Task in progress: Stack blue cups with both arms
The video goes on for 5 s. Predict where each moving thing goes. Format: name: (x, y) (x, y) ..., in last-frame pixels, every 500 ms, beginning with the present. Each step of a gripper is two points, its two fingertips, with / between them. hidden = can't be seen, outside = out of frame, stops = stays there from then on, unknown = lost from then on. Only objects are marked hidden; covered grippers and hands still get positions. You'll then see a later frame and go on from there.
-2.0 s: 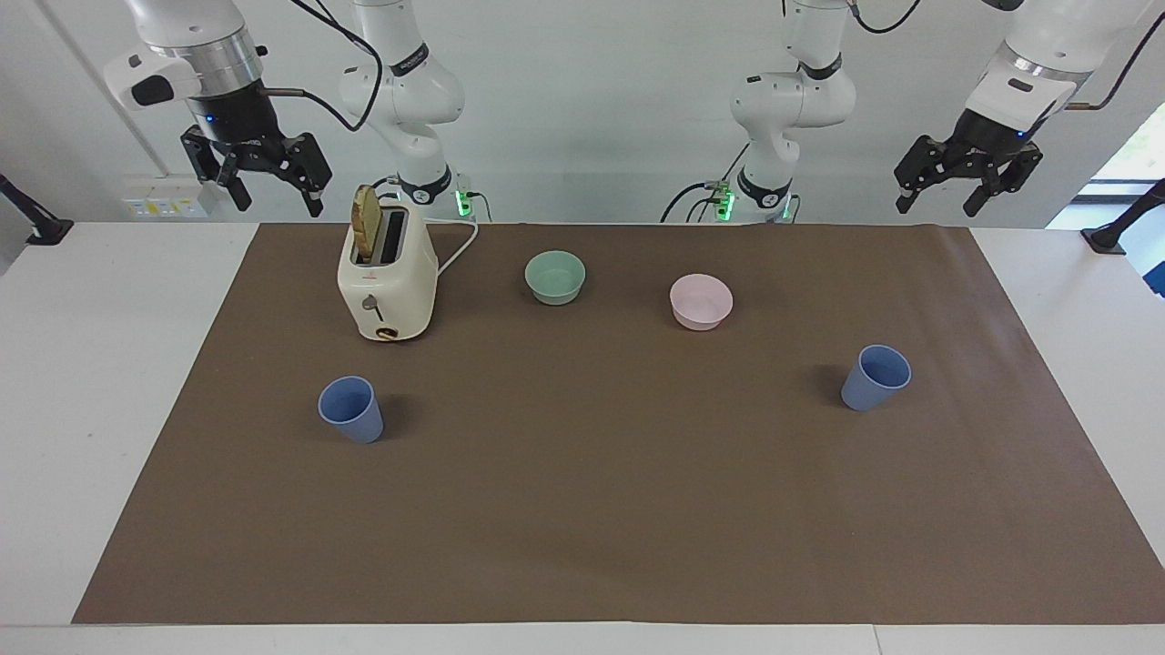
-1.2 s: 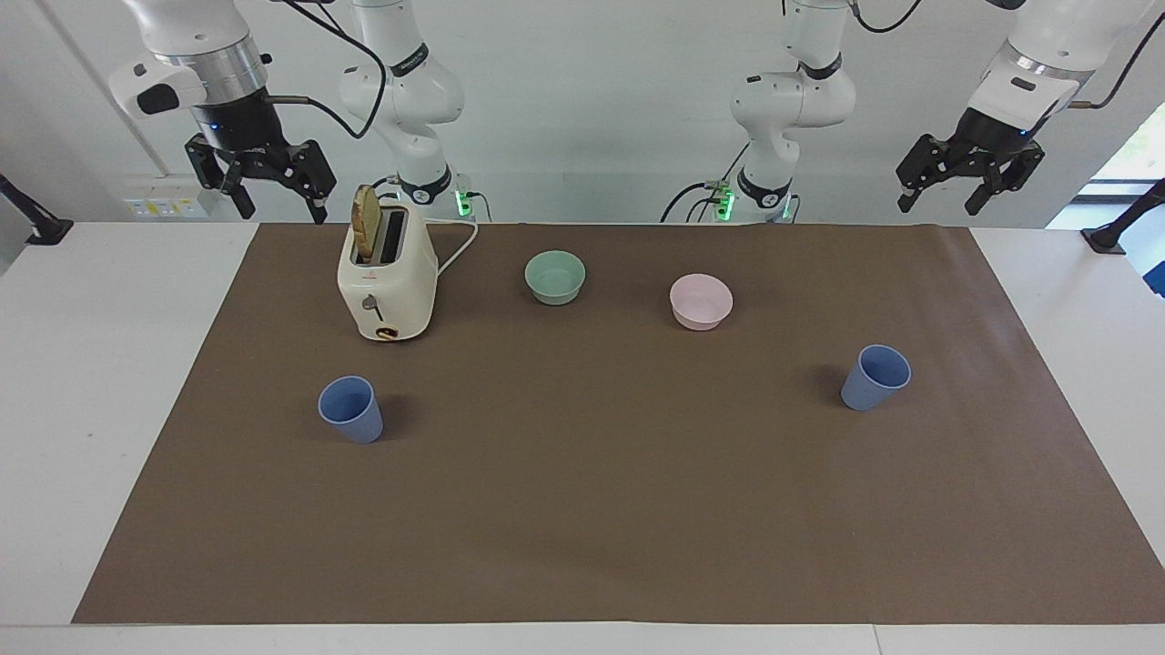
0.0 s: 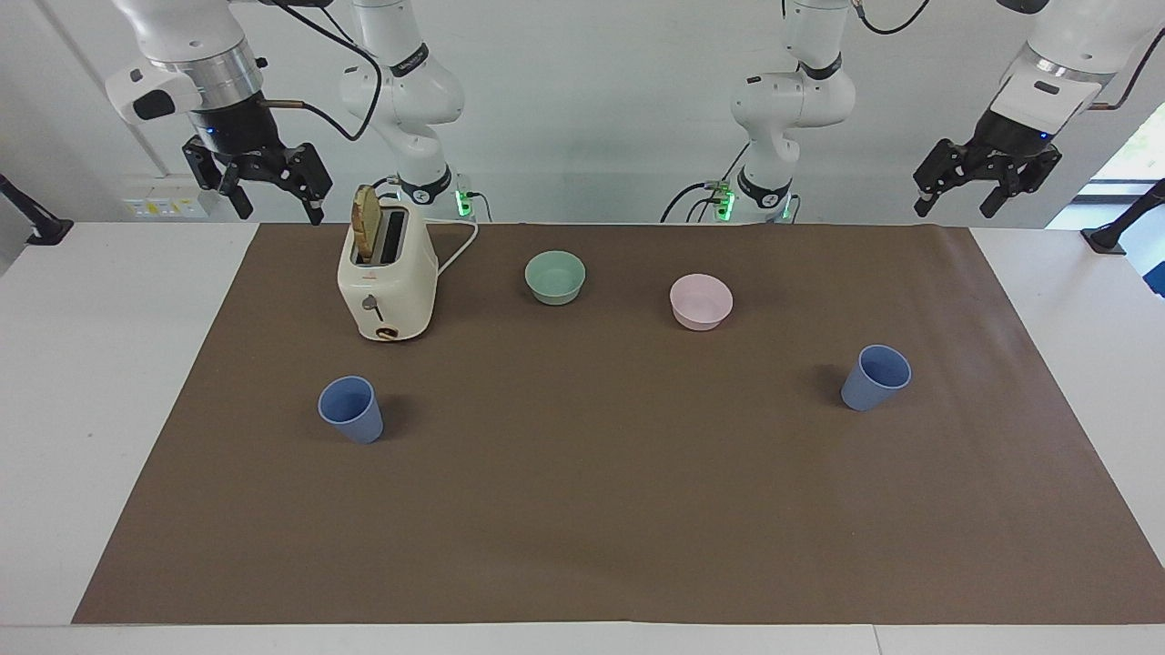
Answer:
blue cup: (876, 377) (876, 377) (876, 377) (876, 377) (876, 377) (876, 377) (874, 379) (835, 364) (751, 363) (653, 382) (616, 386)
robot's left gripper: (925, 212)/(986, 213) (939, 258)/(997, 256) (926, 313)/(978, 307) (902, 364)/(947, 352) (882, 375)/(923, 361) (881, 374)/(906, 366) (911, 374)/(913, 374) (889, 348)/(891, 348) (761, 349)/(763, 349) (661, 375)/(663, 375) (629, 376)/(631, 375)
robot's right gripper: (250, 215)/(316, 220) (250, 215)/(316, 220) (250, 215)/(316, 220) (250, 215)/(316, 220) (250, 214)/(316, 220) (249, 214)/(315, 221) (249, 215)/(315, 221) (248, 239)/(313, 246) (245, 321)/(309, 328) (263, 384)/(323, 390) (289, 397)/(343, 403)

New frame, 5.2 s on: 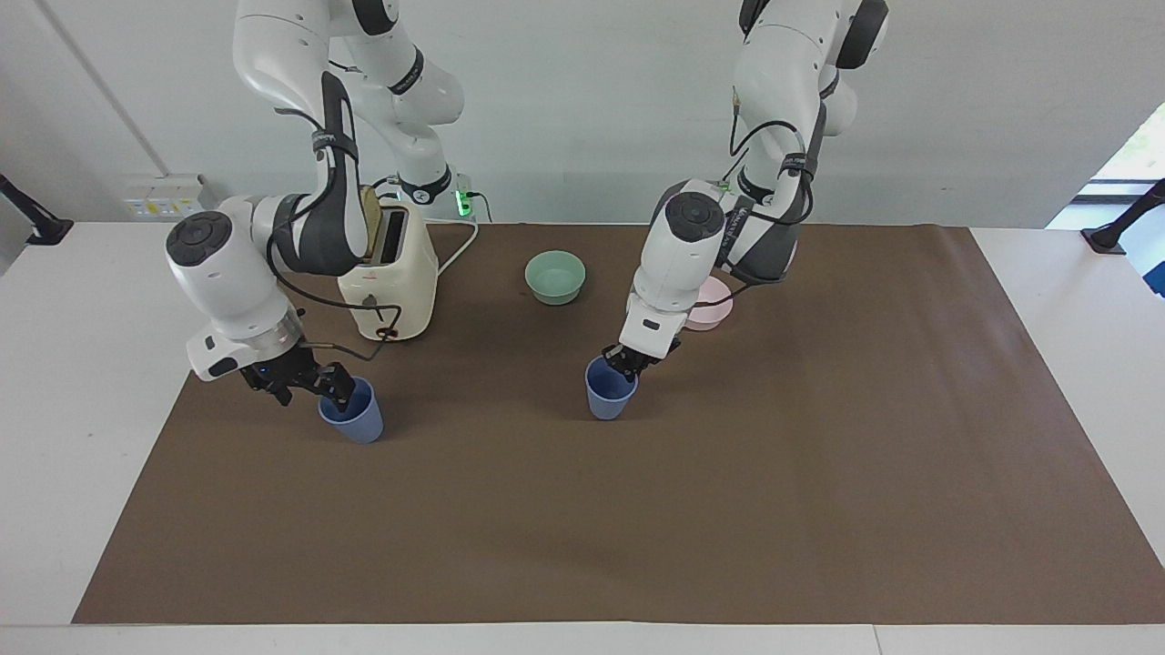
blue cup: (351, 408) (351, 408) (351, 408) (344, 406) (369, 377) (446, 360) (542, 342) (596, 345) (611, 353) (613, 362) (613, 371)
robot's left gripper: (627, 379)/(629, 379) (623, 383)/(636, 379) (648, 373)/(694, 357) (778, 331)/(829, 319) (873, 304)/(929, 301) (911, 242)/(973, 244) (911, 212)/(976, 215) stops
robot's right gripper: (289, 401)/(342, 407) (293, 400)/(344, 406) (312, 405)/(336, 408) (321, 404)/(323, 404) (344, 374)/(347, 374) (423, 357)/(426, 357) (518, 336)/(521, 336) (577, 337)/(581, 337) (582, 346)/(586, 346) (587, 356)/(591, 356) (587, 368)/(590, 368)

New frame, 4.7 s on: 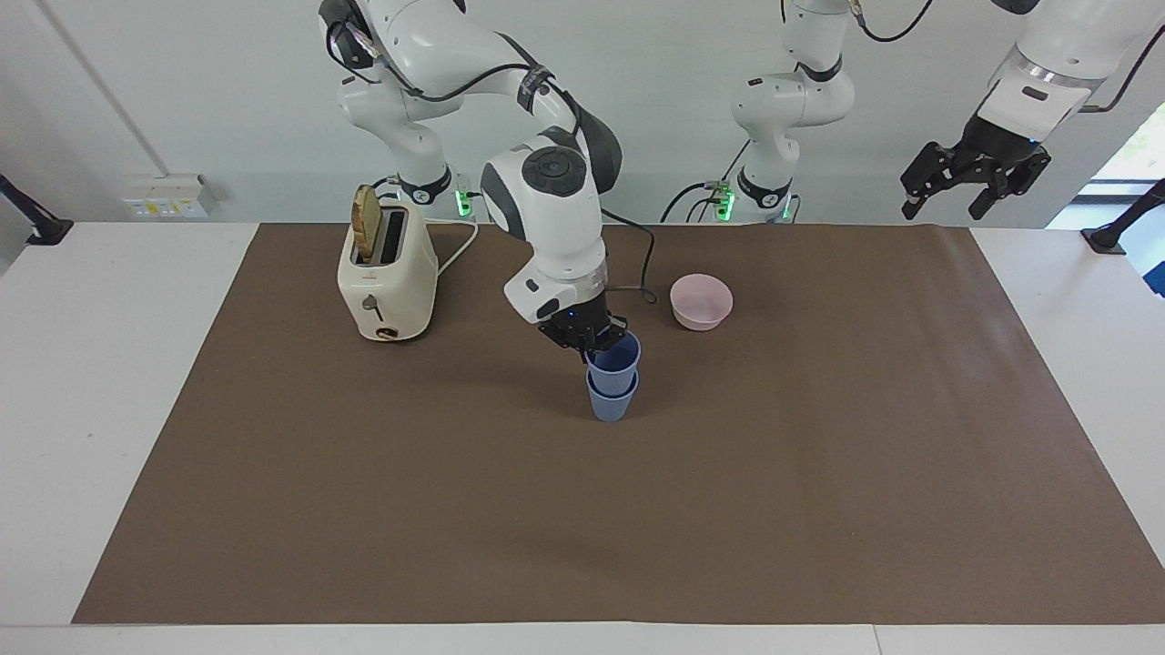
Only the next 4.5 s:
robot's right gripper: (587, 360)/(590, 361) (586, 368)/(589, 368) (580, 366)/(595, 368) (510, 318)/(567, 326) (363, 261)/(424, 273) (320, 233)/(384, 245) (309, 235)/(373, 247) (309, 233)/(375, 242) (317, 225)/(382, 234) (321, 222)/(386, 226)

